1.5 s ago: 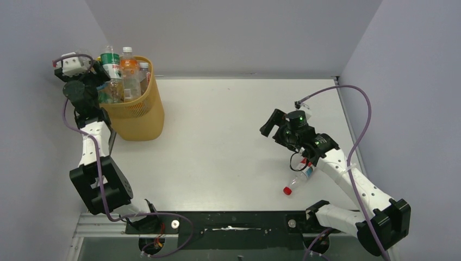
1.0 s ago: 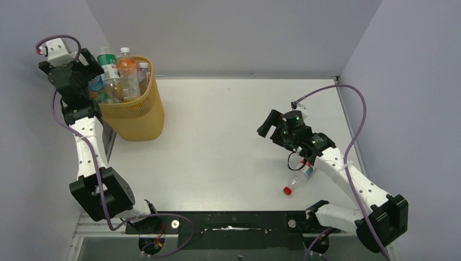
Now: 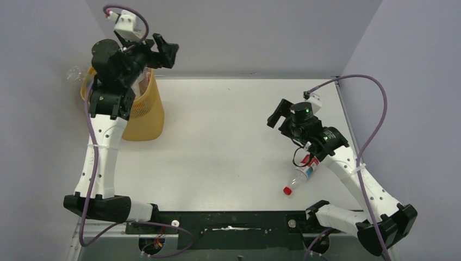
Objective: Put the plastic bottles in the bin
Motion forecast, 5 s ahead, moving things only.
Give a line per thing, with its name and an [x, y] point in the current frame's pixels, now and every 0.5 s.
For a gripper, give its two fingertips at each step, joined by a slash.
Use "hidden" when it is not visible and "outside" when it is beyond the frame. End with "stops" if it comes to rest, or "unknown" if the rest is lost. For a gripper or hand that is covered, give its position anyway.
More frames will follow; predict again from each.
clear plastic bottle with red cap and red label: [302, 174] [302, 174] [302, 174] [302, 174] [302, 174] [302, 174] [302, 174] [301, 173] [293, 170] [280, 165] [254, 152]
left gripper: [177, 46]/[157, 35] [222, 82]/[208, 65] [268, 118]/[259, 95] [287, 137]/[281, 113] [299, 151]/[296, 128] [309, 156]/[307, 137] [310, 166]/[317, 144] [309, 170]/[317, 152] [301, 171]/[311, 153] [289, 168]/[299, 149] [262, 152]/[269, 132]
right gripper: [269, 124]/[281, 132] [288, 124]/[299, 134] [306, 124]/[318, 137] [308, 127]/[319, 140] [304, 130]/[316, 143] [303, 133]/[315, 146] [303, 134]/[316, 147] [302, 134]/[316, 149] [301, 135]/[315, 150] [300, 137]/[314, 151] [297, 137]/[310, 151]

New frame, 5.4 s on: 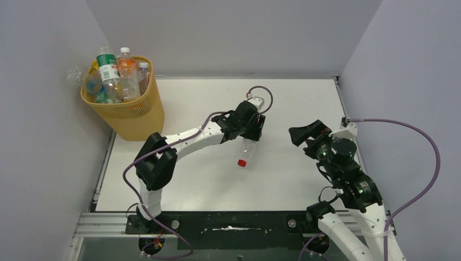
clear plastic bottle with red cap and red label: [250, 141] [226, 108] [193, 81] [163, 62] [135, 54] [130, 61] [123, 58] [125, 65] [127, 68] [130, 69] [130, 70]
left gripper: [258, 140]/[264, 118] [234, 108]/[236, 82] [201, 80]/[197, 52] [171, 60]/[161, 31] [145, 56]/[131, 27] [139, 66]/[128, 42] [134, 65]/[123, 43] [136, 73]/[127, 52] [139, 79]/[130, 58] [142, 78]/[133, 59] [143, 74]/[127, 57]
right gripper: [292, 140]/[305, 152] [286, 140]/[300, 151] [275, 148]/[290, 158] [269, 148]/[284, 157] [264, 147]/[280, 156] [261, 147]/[277, 156] [259, 148]/[275, 156] [256, 149]/[273, 156] [255, 147]/[273, 154] [256, 143]/[273, 150] [262, 136]/[278, 144]

